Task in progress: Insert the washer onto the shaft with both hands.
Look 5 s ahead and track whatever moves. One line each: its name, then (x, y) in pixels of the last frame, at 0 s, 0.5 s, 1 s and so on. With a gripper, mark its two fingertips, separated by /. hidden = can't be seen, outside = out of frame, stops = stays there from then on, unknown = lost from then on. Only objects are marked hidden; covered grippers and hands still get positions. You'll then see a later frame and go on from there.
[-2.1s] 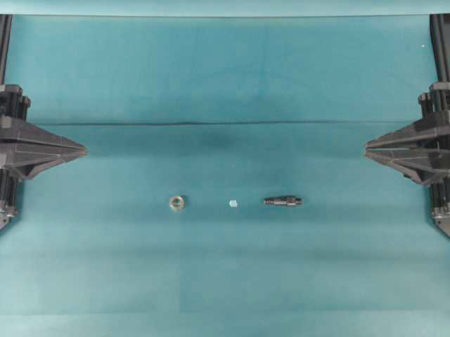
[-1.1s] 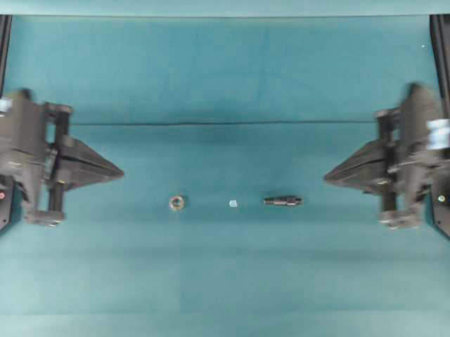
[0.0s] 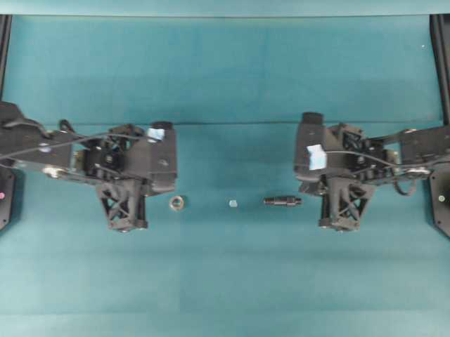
robot's left gripper: (168, 189)/(168, 190) (174, 191)/(174, 192) (175, 177)/(174, 209) (178, 179)/(174, 220) (182, 182)/(180, 222) stops
robot's right gripper: (302, 189)/(302, 189) (295, 189)/(295, 189) (293, 208)/(292, 170) (292, 209)/(291, 169) (288, 215)/(286, 176) (290, 220)/(287, 182) (290, 221)/(287, 183) (291, 223)/(287, 185) (291, 222)/(288, 185) stops

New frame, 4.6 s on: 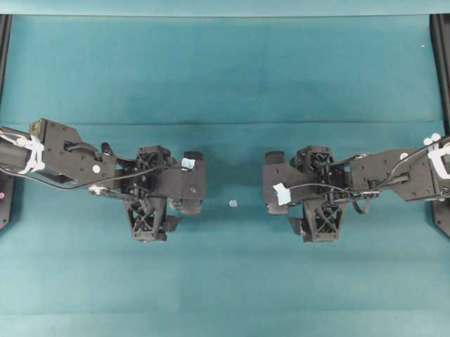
metal ring washer: (176, 203) (176, 203) (176, 203) (176, 203) (176, 203) hidden hidden (183, 200) (194, 196) (201, 197) (211, 196)
dark threaded metal shaft: (283, 201) (283, 201) (283, 201) (282, 200) (282, 197) (283, 197) (284, 200) (271, 197) (264, 196) (258, 201) (250, 201)
robot's left gripper: (184, 185)/(182, 223) (184, 186)/(182, 222) (183, 196)/(183, 212) (184, 196)/(183, 212) (184, 196)/(183, 212) (184, 196)/(183, 212) (184, 198)/(183, 214) (190, 191)/(189, 208) (199, 185)/(199, 202) (204, 186)/(203, 204) (213, 185)/(213, 203)
robot's right gripper: (293, 222)/(290, 184) (292, 218)/(290, 188) (291, 208)/(290, 197) (290, 200)/(289, 194) (290, 196)/(290, 192) (290, 197)/(290, 193) (291, 200)/(291, 196) (278, 198)/(278, 193) (272, 199)/(272, 195) (264, 205)/(264, 200) (255, 205)/(255, 200)

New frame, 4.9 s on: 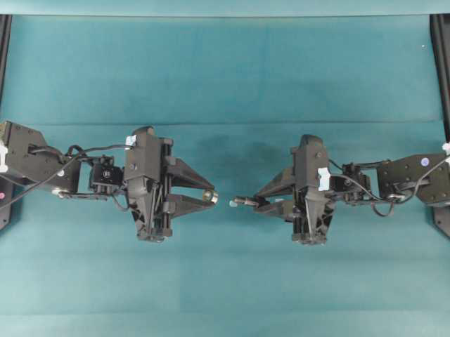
metal ring washer: (210, 197) (212, 195) (214, 194) (219, 194) (227, 197) (232, 198) (231, 198) (224, 199) (227, 199) (234, 196) (233, 194)
dark threaded metal shaft: (251, 201) (244, 200) (237, 198) (233, 197) (233, 197) (236, 199) (237, 198) (235, 200) (236, 200) (238, 197) (235, 194)
robot's left gripper: (213, 186)/(213, 203) (216, 185)/(216, 202) (216, 183)/(217, 200) (219, 182)/(219, 199) (228, 186)/(228, 203) (235, 188)/(235, 205) (232, 191)/(233, 208) (226, 192)/(226, 209) (230, 191)/(230, 208) (238, 190)/(239, 207) (234, 192)/(234, 209)
robot's right gripper: (257, 205)/(257, 201) (246, 204)/(246, 200) (240, 202)/(240, 197) (239, 200)/(239, 196) (240, 201)/(240, 196) (240, 203)/(240, 198) (240, 202)/(240, 197) (240, 202)/(240, 197) (240, 202)/(240, 197) (239, 201)/(239, 197) (236, 198)/(236, 193)

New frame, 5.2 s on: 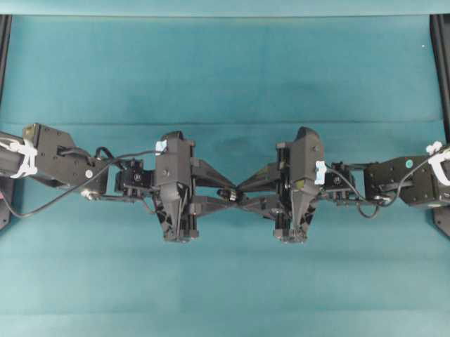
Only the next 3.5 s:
metal ring washer: (231, 194) (233, 195) (234, 196) (234, 196) (236, 196) (242, 200) (246, 202) (247, 202)
dark threaded metal shaft: (232, 194) (233, 195) (233, 195) (233, 195) (235, 195) (241, 200) (245, 201) (246, 201)
robot's left gripper: (230, 193)/(230, 210) (232, 193)/(232, 210) (234, 193)/(234, 210) (237, 180)/(239, 223) (228, 181)/(231, 222) (218, 180)/(220, 221) (208, 179)/(209, 221) (208, 179)/(209, 221)
robot's right gripper: (236, 197)/(236, 193) (236, 197)/(236, 193) (238, 199)/(238, 194) (238, 198)/(239, 193) (240, 198)/(241, 193) (246, 204)/(246, 199) (251, 205)/(252, 201) (252, 205)/(252, 201)

